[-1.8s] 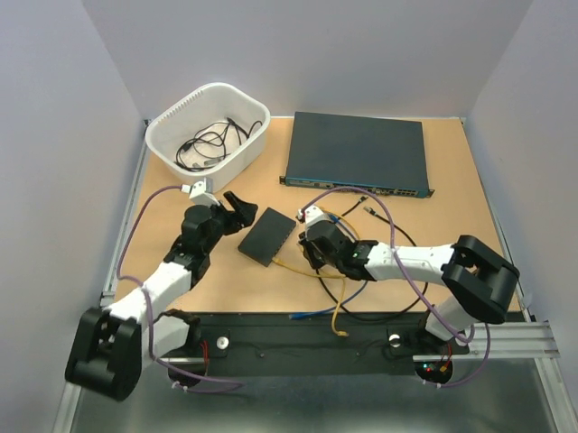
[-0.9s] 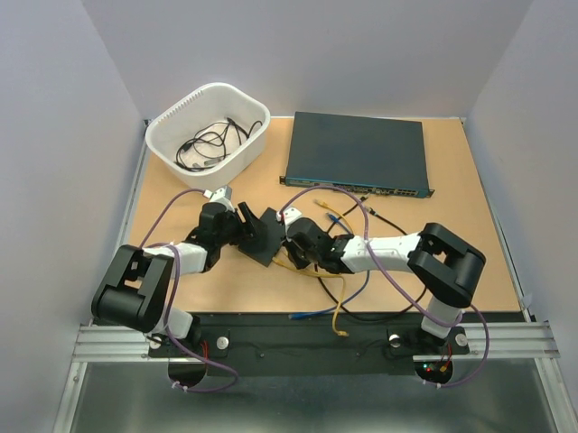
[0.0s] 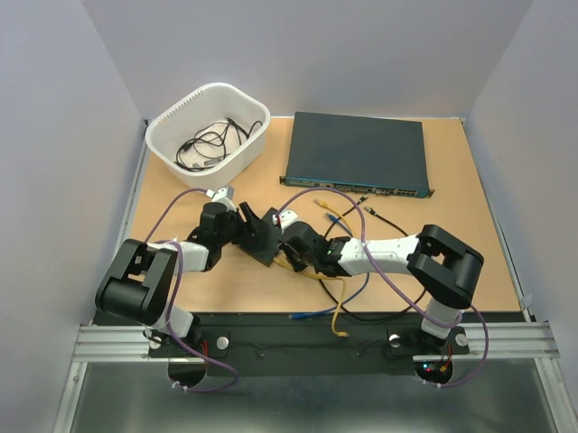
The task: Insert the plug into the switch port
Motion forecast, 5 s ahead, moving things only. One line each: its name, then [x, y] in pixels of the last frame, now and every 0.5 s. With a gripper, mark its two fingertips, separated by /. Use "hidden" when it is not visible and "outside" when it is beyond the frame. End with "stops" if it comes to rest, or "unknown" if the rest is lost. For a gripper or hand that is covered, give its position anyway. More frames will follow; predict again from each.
small black network switch: [267, 236] [267, 236] [267, 234] [268, 234] [274, 235] [282, 239] [286, 243] [284, 240] [279, 239] [264, 241] [248, 241]
yellow ethernet cable: [336, 277] [335, 278] [335, 278] [336, 277] [340, 278] [346, 284] [350, 289] [351, 279] [353, 272] [347, 267] [332, 264]
yellow ethernet cable: [343, 255] [342, 255] [341, 253] [343, 253] [346, 254] [353, 256] [358, 257] [356, 252] [353, 249] [343, 246] [332, 244]
robot's left gripper: [253, 229]/[267, 225] [253, 228]/[267, 223] [255, 226]/[269, 222] [257, 224]/[270, 220] [262, 225]/[275, 222] [269, 230]/[283, 228] [272, 236]/[285, 234] [267, 233]/[282, 231] [266, 234]/[282, 231] [250, 241]/[274, 237] [230, 241]/[255, 234]
robot's right gripper: [288, 258]/[290, 256] [287, 257]/[288, 255] [288, 253]/[290, 252] [287, 253]/[289, 252] [291, 254]/[293, 253] [300, 258]/[301, 257] [303, 261]/[305, 260] [298, 256]/[299, 254] [298, 255]/[299, 253] [287, 254]/[288, 253] [269, 251]/[270, 249]

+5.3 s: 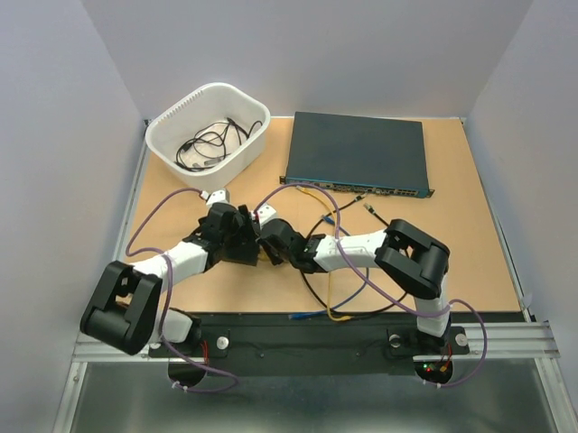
yellow ethernet cable: [325, 266] [318, 276] [318, 280] stops
yellow ethernet cable: [328, 244] [325, 259] [325, 266] [324, 268] stops
blue ethernet cable: [367, 281] [367, 281] [367, 281] [367, 281] [367, 281] [367, 281] [367, 281] [367, 281] [365, 281] [345, 292] [339, 293]
robot's left gripper: [228, 238]/[254, 231] [231, 227]/[256, 220] [234, 221]/[258, 214] [229, 218]/[253, 211] [218, 221]/[243, 213] [218, 222]/[243, 213] [219, 223]/[243, 214] [219, 223]/[243, 215] [219, 223]/[243, 215] [219, 223]/[243, 214] [232, 218]/[254, 213]
robot's right gripper: [265, 251]/[267, 250] [261, 256]/[263, 254] [260, 239]/[277, 229] [329, 193]/[352, 194] [332, 213]/[344, 214] [326, 224]/[331, 224] [321, 225]/[328, 224] [319, 225]/[329, 224] [317, 224]/[327, 222] [324, 224]/[327, 224] [312, 214]/[315, 213]

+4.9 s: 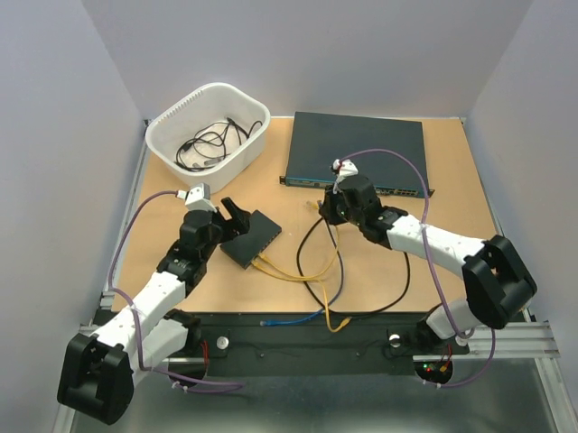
blue ethernet cable: [340, 290] [331, 301] [329, 303] [328, 303] [323, 304] [321, 305] stops
robot's left gripper: [225, 220]/[248, 213] [265, 224]/[284, 224] [276, 226]/[292, 226] [289, 225]/[289, 225] stops
robot's right gripper: [319, 212]/[321, 211] [295, 232]/[297, 230] [287, 237]/[290, 235] [285, 238]/[287, 236] [285, 245]/[294, 237] [288, 238]/[288, 238] [288, 243]/[288, 243] [283, 242]/[287, 239] [283, 241]/[288, 236] [289, 233]/[296, 228] [287, 238]/[292, 234]

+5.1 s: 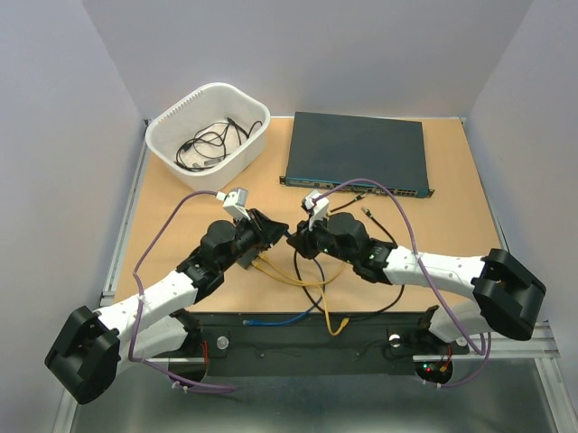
robot's left gripper: [285, 225]/[287, 225] [276, 222]/[292, 222] [272, 216]/[285, 222] [279, 223]/[288, 231] [284, 228]/[289, 233] [286, 229]/[288, 231] [283, 222]/[285, 222] [277, 225]/[280, 224] stops
robot's right gripper: [288, 237]/[291, 235] [290, 238]/[290, 238] [292, 241]/[292, 241] [287, 249]/[287, 249] [286, 250]/[286, 250] [286, 250]/[286, 250] [284, 250]/[290, 238] [282, 235]/[291, 223] [277, 242]/[285, 232] [274, 241]/[279, 235] [275, 240]/[277, 238]

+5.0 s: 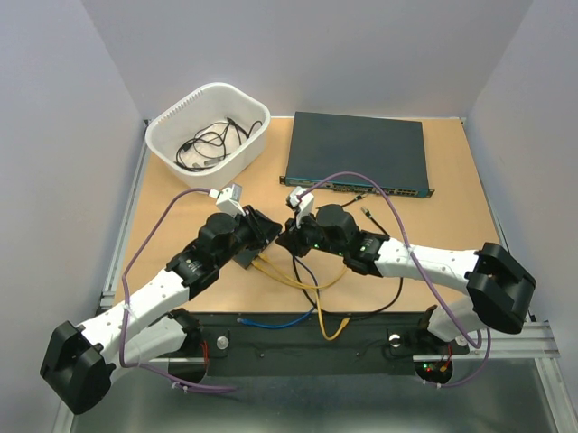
robot's left gripper: [277, 226]/[280, 225] [276, 224]/[283, 223] [274, 220]/[283, 223] [281, 226]/[287, 232] [283, 231]/[286, 235] [284, 233]/[285, 235] [283, 234]/[284, 236] [281, 234]/[284, 237] [282, 233]/[283, 234] [277, 220]/[277, 220] [275, 227]/[275, 227]
robot's right gripper: [275, 240]/[277, 238] [276, 239]/[278, 236] [278, 245]/[280, 242] [278, 248]/[279, 245] [279, 252]/[279, 249] [279, 250]/[279, 247] [278, 251]/[277, 249] [279, 249]/[278, 247] [280, 247]/[278, 243] [288, 224]/[295, 214] [276, 239]/[287, 228]

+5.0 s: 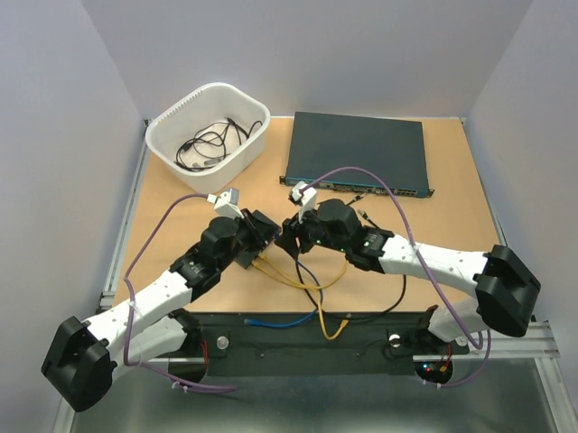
robot's left gripper: [275, 227]/[275, 227] [275, 225]/[276, 225] [274, 224]/[275, 224] [255, 223]/[271, 217] [229, 218]/[244, 210] [235, 224]/[249, 216] [237, 224]/[250, 217] [238, 224]/[250, 217] [238, 223]/[250, 217] [242, 222]/[253, 216] [247, 222]/[258, 218]
robot's right gripper: [276, 239]/[287, 228] [278, 238]/[286, 230] [278, 235]/[279, 235] [283, 236]/[284, 236] [284, 251]/[286, 250] [279, 252]/[280, 251] [278, 252]/[279, 251] [278, 251]/[279, 250] [278, 249]/[279, 248] [278, 246]/[279, 245] [282, 246]/[283, 245]

